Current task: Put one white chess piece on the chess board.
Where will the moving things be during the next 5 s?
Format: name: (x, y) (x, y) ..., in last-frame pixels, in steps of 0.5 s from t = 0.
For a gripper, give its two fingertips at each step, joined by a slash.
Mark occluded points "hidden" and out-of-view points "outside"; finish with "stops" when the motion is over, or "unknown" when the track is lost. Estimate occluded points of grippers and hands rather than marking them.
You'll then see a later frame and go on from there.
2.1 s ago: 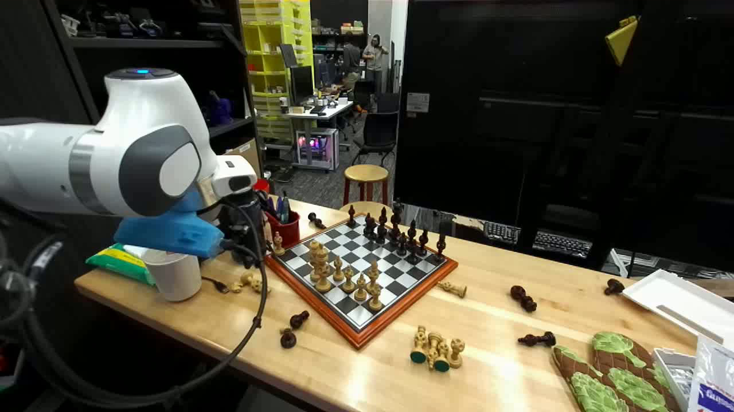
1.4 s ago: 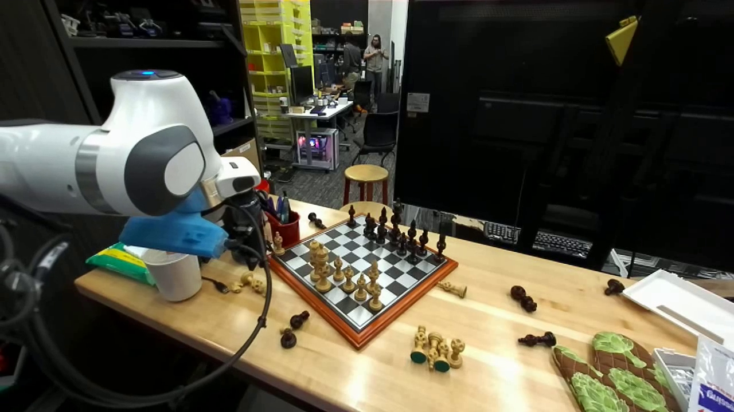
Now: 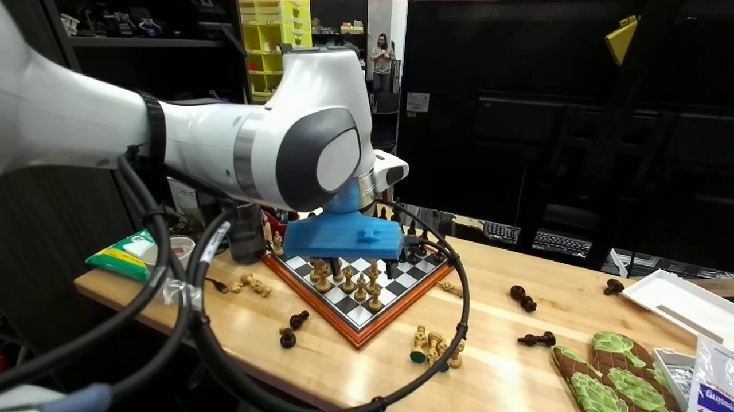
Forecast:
white chess piece: (419, 346) (419, 346) (419, 346) (419, 346) (419, 346) (419, 346) (419, 346) (418, 346) (417, 346) (412, 346) (401, 350)
gripper: (390, 276)/(341, 274) (389, 281)/(341, 279) (400, 306)/(353, 302) (413, 315)/(368, 309) (423, 323)/(380, 315) (433, 333)/(391, 324) (432, 333)/(390, 324) (424, 335)/(383, 326) (423, 342)/(382, 333) (417, 335)/(389, 330) (407, 330)/(400, 329)

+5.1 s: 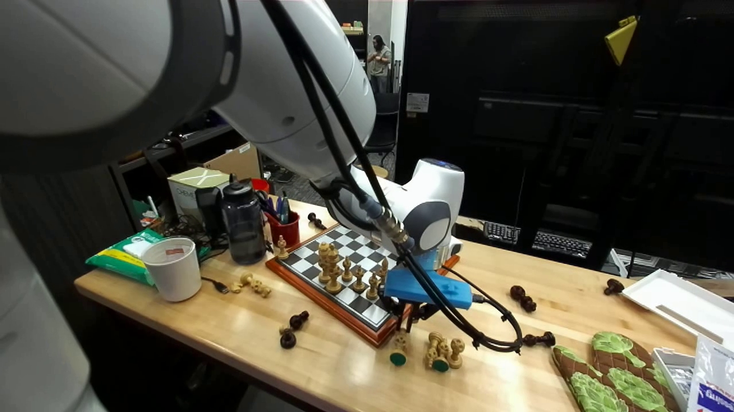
white chess piece: (399, 350) (399, 350) (404, 344) (398, 321) (382, 303) (367, 293) (352, 288) (330, 266) (314, 254) stops
gripper: (407, 330)/(400, 329) (407, 330)/(400, 329) (411, 325)/(403, 324) (405, 300)/(397, 300) (384, 277)/(376, 278) (364, 267)/(356, 268) (348, 269)/(341, 272) (317, 253)/(311, 256) (308, 241)/(302, 245) stops

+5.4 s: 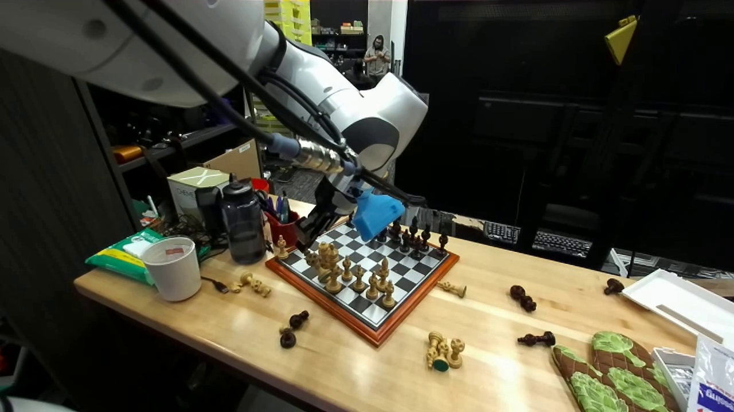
white chess piece: (312, 259) (314, 261) (322, 259) (339, 265) (347, 276) (355, 286) (357, 290) (361, 297) (367, 291) (371, 285) (370, 283)
gripper: (305, 247)/(301, 250) (307, 248)/(302, 251) (316, 247)/(311, 250) (336, 243)/(330, 246) (345, 248)/(340, 250) (351, 257)/(345, 260) (352, 262)/(347, 265) (357, 272)/(352, 275) (363, 266)/(359, 270) (369, 260)/(365, 264) (369, 254)/(366, 257)

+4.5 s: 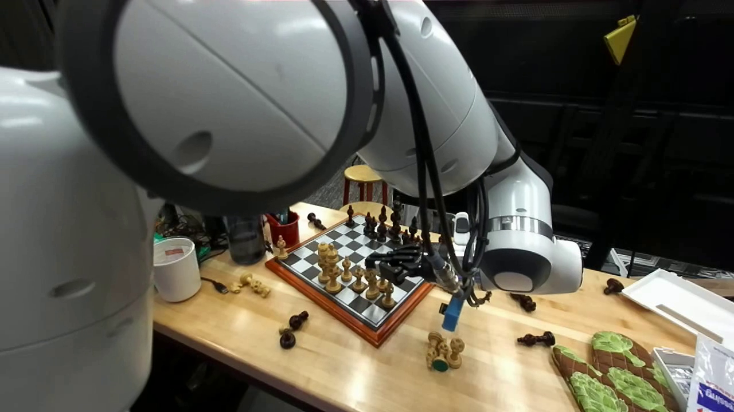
white chess piece: (372, 285) (370, 283) (370, 284) (373, 295) (379, 315) (375, 312) (371, 306) (370, 306) (370, 306) (370, 306) (375, 310)
gripper: (369, 260)/(366, 263) (369, 254)/(366, 257) (369, 255)/(366, 258) (375, 271)/(371, 274) (382, 290)/(378, 293) (378, 286)/(374, 289) (372, 281)/(369, 284) (372, 280)/(368, 283) (372, 280)/(368, 283) (372, 280)/(368, 283) (378, 276)/(366, 288)

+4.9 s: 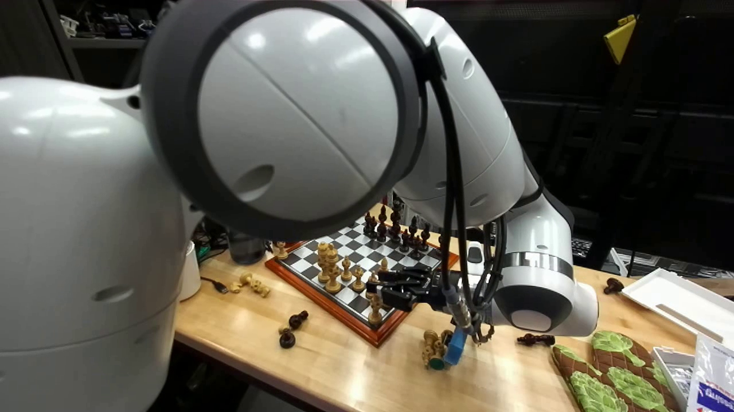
gripper: (377, 277)/(366, 287) (389, 276)/(370, 293) (396, 274)/(376, 292) (394, 280)/(377, 296) (384, 288)/(378, 293) (383, 289)/(379, 292) (387, 288)/(377, 297) (397, 286)/(378, 304) (393, 281)/(375, 299) (383, 256)/(364, 272) (390, 241)/(363, 254)

